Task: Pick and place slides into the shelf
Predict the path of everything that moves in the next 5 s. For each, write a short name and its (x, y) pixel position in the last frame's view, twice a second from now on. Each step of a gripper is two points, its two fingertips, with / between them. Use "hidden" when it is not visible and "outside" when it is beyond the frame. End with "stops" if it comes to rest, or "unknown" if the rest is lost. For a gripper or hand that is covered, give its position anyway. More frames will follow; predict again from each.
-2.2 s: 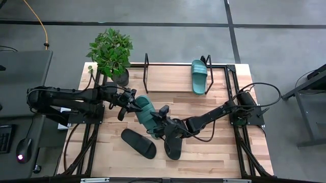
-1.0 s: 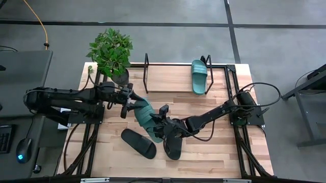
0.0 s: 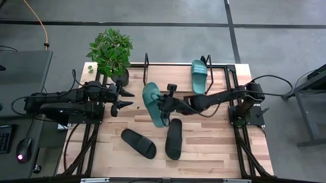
teal slide sandal: (155, 104) (156, 89) (169, 81) (179, 74) (179, 74) (179, 73) (180, 74) (181, 74) stops
robot's left gripper: (134, 96)/(134, 102) (133, 92)/(133, 98) (132, 88)/(132, 95) stops
robot's right gripper: (158, 96)/(158, 96) (159, 80)/(159, 80) (175, 70)/(175, 70) (186, 66)/(186, 66) (183, 67)/(183, 67) (184, 66)/(184, 66) (185, 67)/(185, 67) (187, 68)/(187, 68) stops

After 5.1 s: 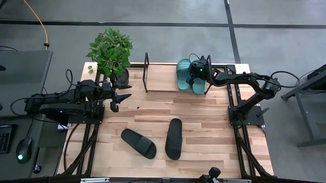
robot's left gripper: (132, 87)/(132, 94) (132, 87)/(132, 94) (132, 87)/(132, 94) (132, 87)/(132, 94) (132, 87)/(132, 94) (132, 89)/(132, 95) (133, 94)/(132, 100) (135, 102)/(133, 108) (139, 111)/(137, 116) stops
robot's right gripper: (188, 68)/(188, 68) (188, 69)/(189, 68) (188, 71)/(190, 68) (188, 71)/(191, 67) (185, 73)/(188, 69) (181, 81)/(183, 77) (177, 98)/(178, 93) (178, 116)/(178, 111) (179, 128)/(178, 123) (180, 136)/(180, 132) (179, 140)/(179, 135)

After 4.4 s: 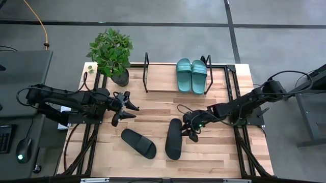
black slide sandal: (174, 139) (174, 139) (174, 139) (174, 139) (174, 139) (174, 139) (174, 139) (173, 139) (170, 134) (166, 128) (164, 121)
robot's left gripper: (139, 111)/(137, 117) (139, 111)/(137, 117) (139, 111)/(137, 117) (139, 111)/(137, 117) (139, 111)/(137, 117) (139, 111)/(137, 117) (139, 111)/(137, 117) (139, 111)/(137, 117) (139, 113)/(137, 120) (138, 117)/(137, 124) (140, 117)/(140, 123)
robot's right gripper: (180, 135)/(180, 130) (179, 140)/(179, 135) (179, 139)/(179, 135) (178, 142)/(178, 138) (179, 142)/(178, 139) (179, 142)/(179, 141) (179, 141)/(179, 141) (177, 140)/(177, 140) (173, 139)/(173, 139) (169, 132)/(169, 132) (165, 127)/(165, 127)

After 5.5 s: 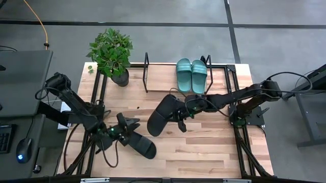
black slide sandal: (162, 115) (161, 110) (159, 108) (158, 105) (157, 105) (155, 107) (155, 107) (153, 105) (150, 101) (152, 94) (154, 86)
robot's left gripper: (140, 120)/(140, 124) (142, 121)/(142, 124) (142, 121)/(142, 124) (143, 123)/(143, 125) (147, 119)/(147, 122) (148, 120)/(148, 123) (148, 122)/(148, 122) (148, 120)/(148, 121) (147, 119)/(147, 119) (150, 107)/(150, 108) (154, 96)/(154, 97)
robot's right gripper: (165, 120)/(165, 120) (164, 114)/(164, 114) (162, 111)/(162, 111) (162, 109)/(162, 109) (161, 108)/(161, 108) (159, 110)/(159, 110) (158, 110)/(158, 109) (158, 110)/(158, 107) (160, 94)/(161, 87) (166, 102)/(166, 95) (166, 98)/(168, 91)

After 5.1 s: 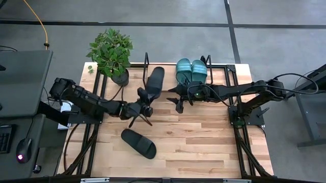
black slide sandal: (154, 85) (158, 80) (157, 77) (155, 76) (154, 77) stops
robot's left gripper: (156, 95)/(155, 96) (158, 87)/(158, 89) (158, 83)/(158, 85) (158, 84)/(158, 85) (157, 86)/(157, 88) (156, 89)/(156, 91) (157, 91)/(157, 93) (157, 92)/(156, 93) (155, 87)/(155, 93) (155, 88)/(154, 96) (155, 90)/(154, 97)

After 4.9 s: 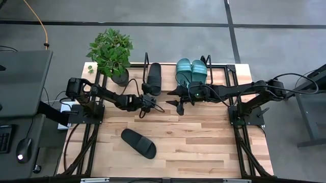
black slide sandal: (139, 143) (139, 143) (139, 143) (139, 143) (139, 143) (139, 143) (139, 143) (139, 143) (139, 143) (143, 140) (147, 137)
robot's left gripper: (155, 90)/(154, 97) (155, 94)/(155, 101) (149, 96)/(150, 106) (148, 112)/(147, 121) (137, 119)/(138, 127) (135, 131)/(135, 139) (138, 138)/(138, 146) (141, 141)/(141, 148) (142, 142)/(142, 146) (142, 144)/(142, 145) (147, 143)/(147, 143)
robot's right gripper: (166, 102)/(167, 95) (166, 102)/(167, 95) (166, 102)/(167, 95) (166, 103)/(167, 96) (167, 115)/(167, 108) (169, 123)/(169, 115) (171, 128)/(171, 120) (172, 130)/(172, 122) stops

